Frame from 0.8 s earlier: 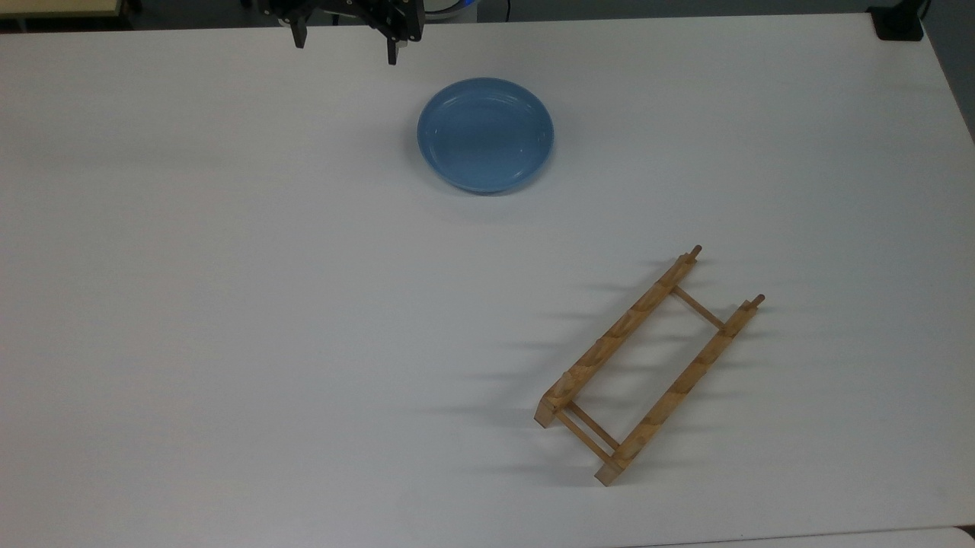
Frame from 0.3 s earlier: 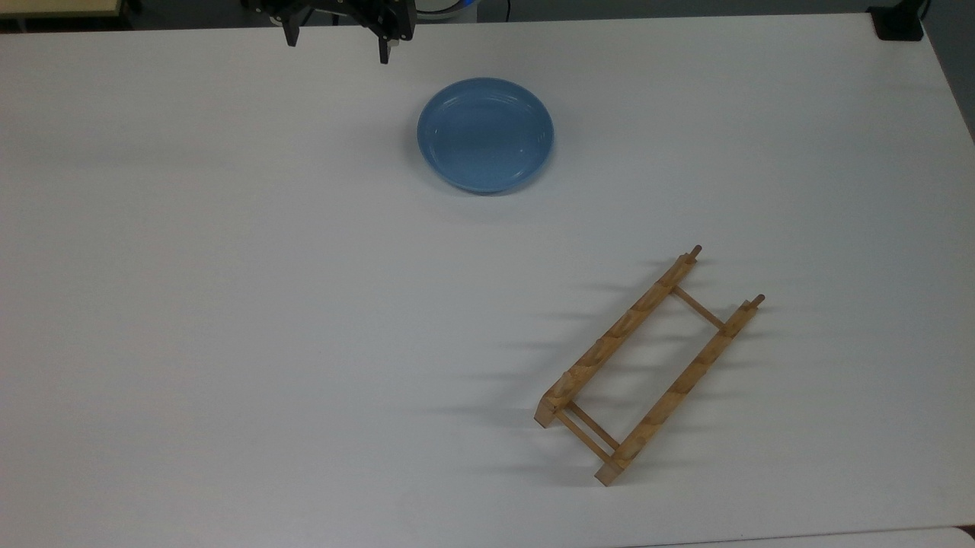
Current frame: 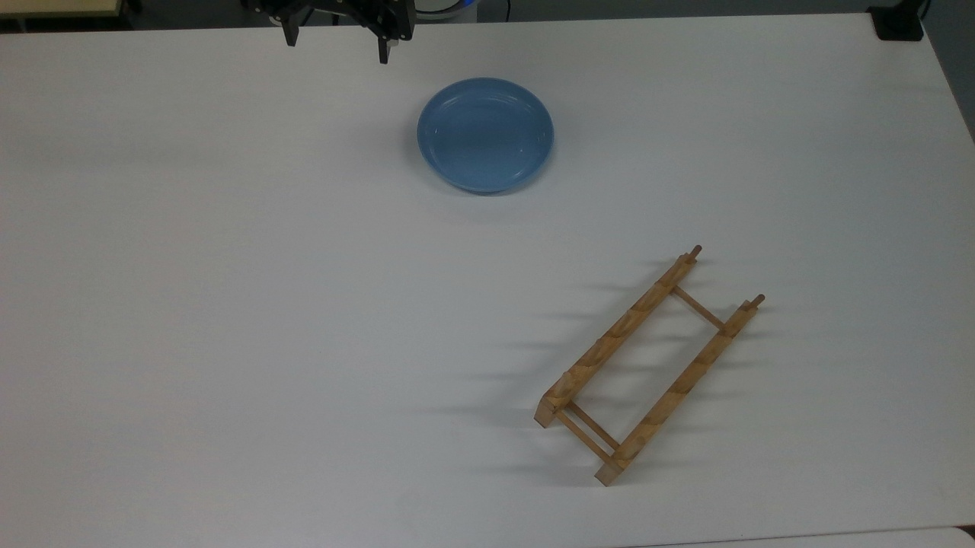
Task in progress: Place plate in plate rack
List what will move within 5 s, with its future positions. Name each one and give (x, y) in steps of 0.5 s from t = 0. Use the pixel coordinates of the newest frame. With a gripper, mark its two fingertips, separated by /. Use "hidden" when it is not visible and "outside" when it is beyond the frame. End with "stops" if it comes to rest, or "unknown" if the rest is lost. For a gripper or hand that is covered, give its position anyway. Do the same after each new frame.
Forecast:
blue plate: (486, 135) (486, 135) (486, 135) (486, 136) (486, 134) (485, 132) (480, 130) (489, 130) (526, 146) (609, 207) (683, 256)
black two-finger gripper: (291, 46)/(384, 62) (314, 75)/(400, 64) (364, 131)/(431, 92) (407, 165)/(460, 115) (424, 170)/(471, 121) (436, 162)/(465, 133) (444, 154)/(456, 142) (433, 152)/(442, 145) (440, 151)/(450, 146) (511, 176)/(524, 171) (583, 205)/(597, 199)

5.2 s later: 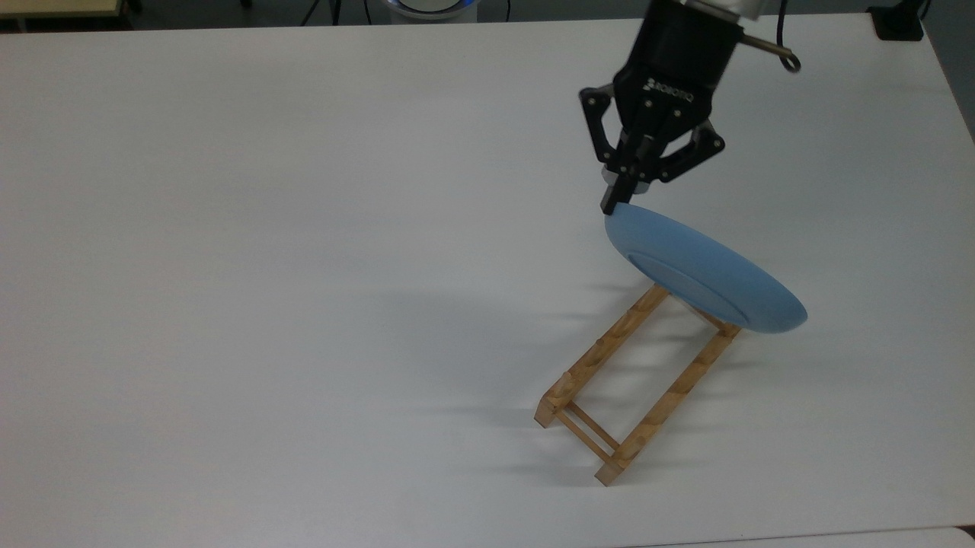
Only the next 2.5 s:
blue plate: (705, 268) (707, 304) (711, 314) (689, 308) stops
black two-finger gripper: (606, 213)/(620, 207) (618, 246)/(630, 241) (631, 257)/(643, 253) (621, 256)/(647, 258) (607, 212)/(685, 248) (577, 147)/(667, 175)

